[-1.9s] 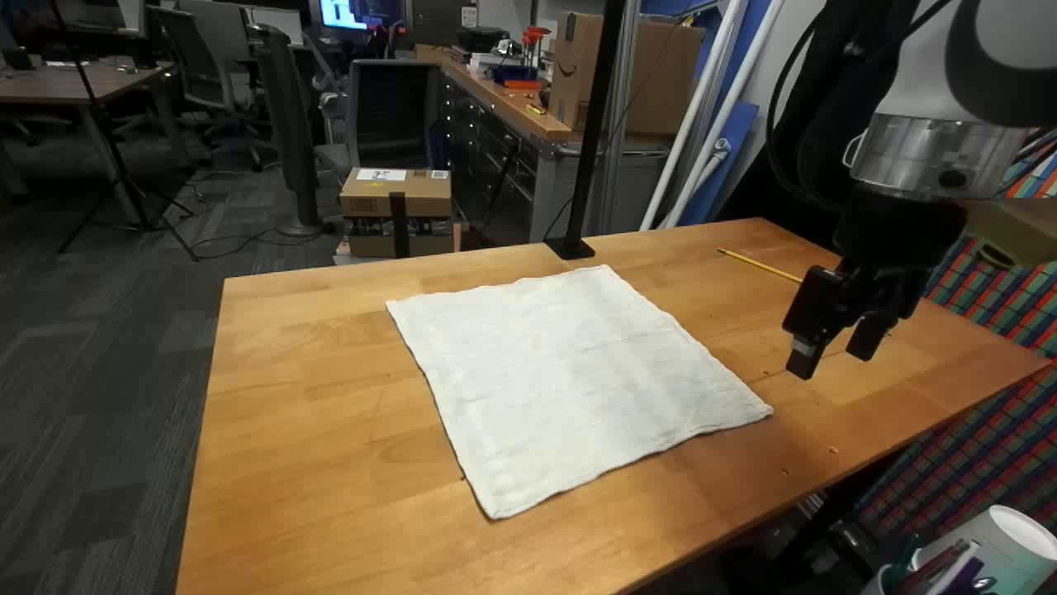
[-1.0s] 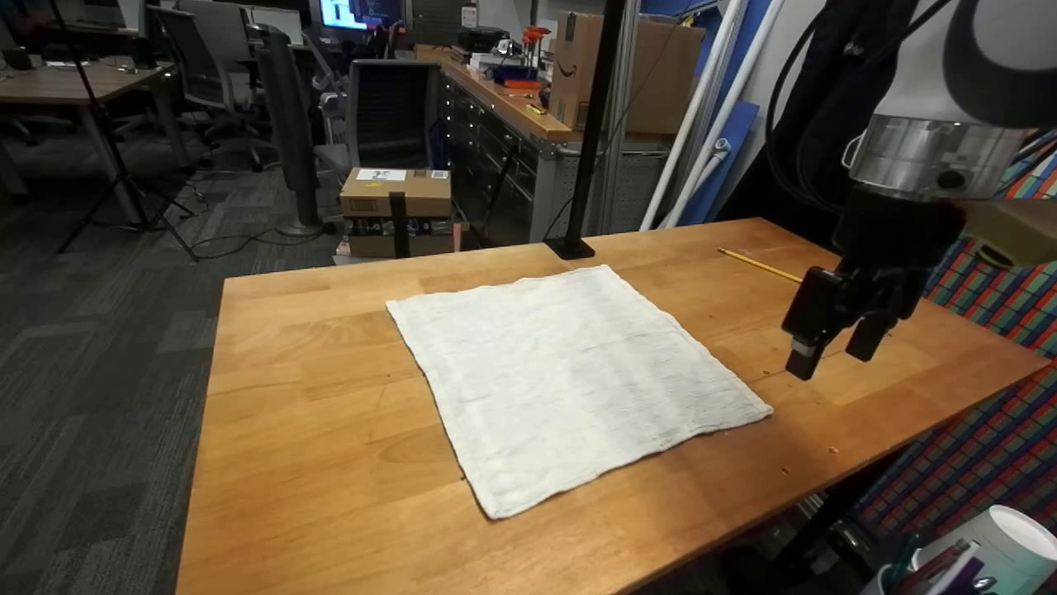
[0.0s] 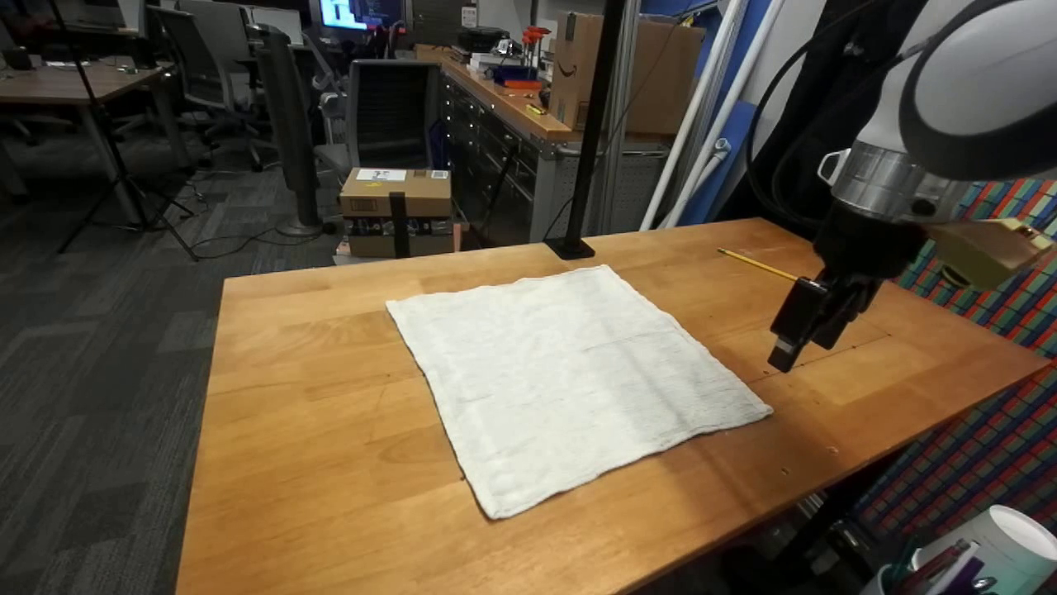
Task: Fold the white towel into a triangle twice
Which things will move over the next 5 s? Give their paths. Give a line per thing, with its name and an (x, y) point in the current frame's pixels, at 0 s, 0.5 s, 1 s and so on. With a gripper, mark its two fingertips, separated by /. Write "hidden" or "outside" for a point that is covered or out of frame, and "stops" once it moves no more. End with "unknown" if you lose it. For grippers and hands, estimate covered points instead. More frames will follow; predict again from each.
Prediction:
white towel: (566, 375) (566, 375) (566, 375) (568, 374) (569, 371) (558, 371) (539, 373) (517, 363) (502, 363) (479, 364) (471, 364)
gripper: (820, 344)/(780, 366) (788, 353)/(759, 381) (770, 375)/(745, 406) (759, 393)/(739, 420) (747, 396)/(741, 404) (733, 396)/(731, 399) (652, 380)/(650, 384) (538, 292)/(534, 296) (464, 298)/(460, 302) (396, 336)/(392, 341) (409, 323)/(390, 344)

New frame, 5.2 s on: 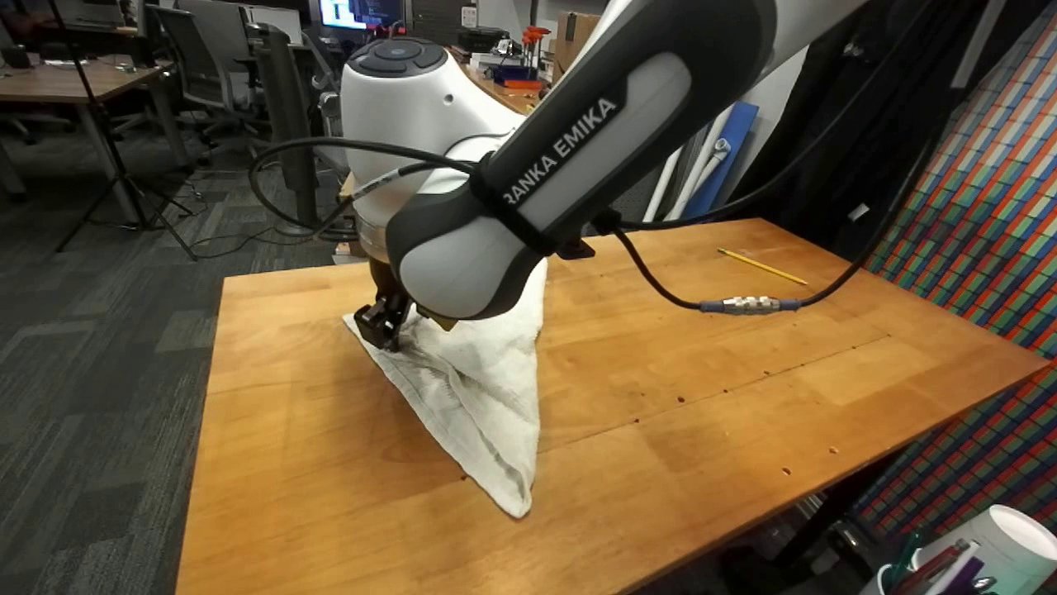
gripper: (421, 314)/(391, 345) (456, 300)/(413, 339) (490, 271)/(446, 304) (522, 233)/(478, 261) (540, 240)/(497, 267) (555, 237)/(513, 260) (553, 256)/(506, 267) (562, 258)/(515, 266) (566, 268)/(520, 272) (558, 276)/(537, 278) (529, 281)/(526, 281)

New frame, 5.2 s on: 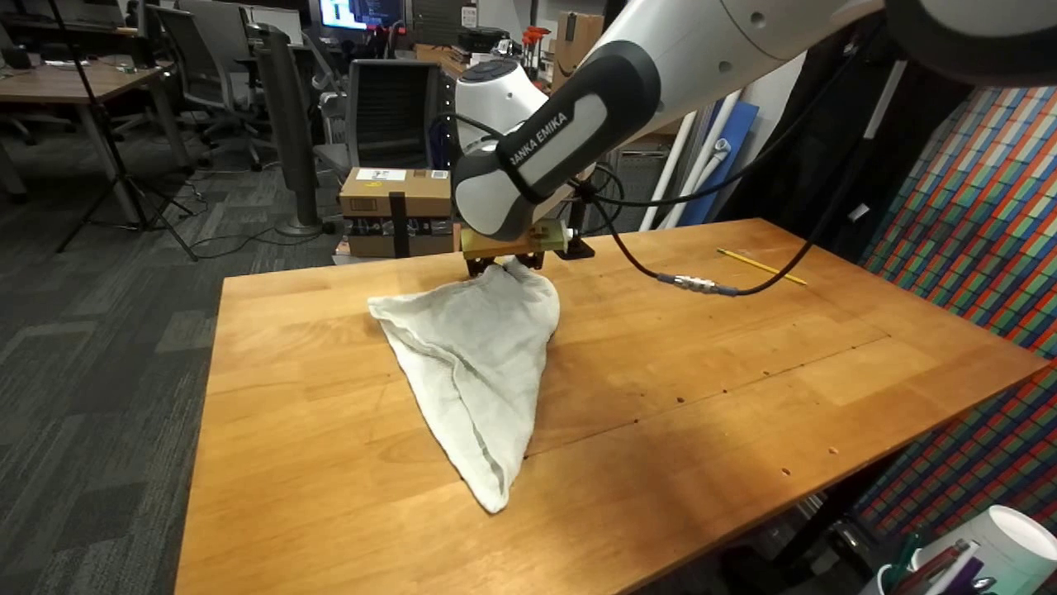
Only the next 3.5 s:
white towel: (479, 357) (476, 354) (474, 352) (473, 355) (471, 358) (473, 364) (479, 377) (485, 389)
gripper: (512, 280)/(507, 281) (477, 268)/(473, 269) (487, 255)/(483, 256) (489, 300)/(484, 302) (485, 314)/(480, 315) (493, 303)/(488, 305) (521, 347)/(512, 352) (548, 361)/(499, 388)

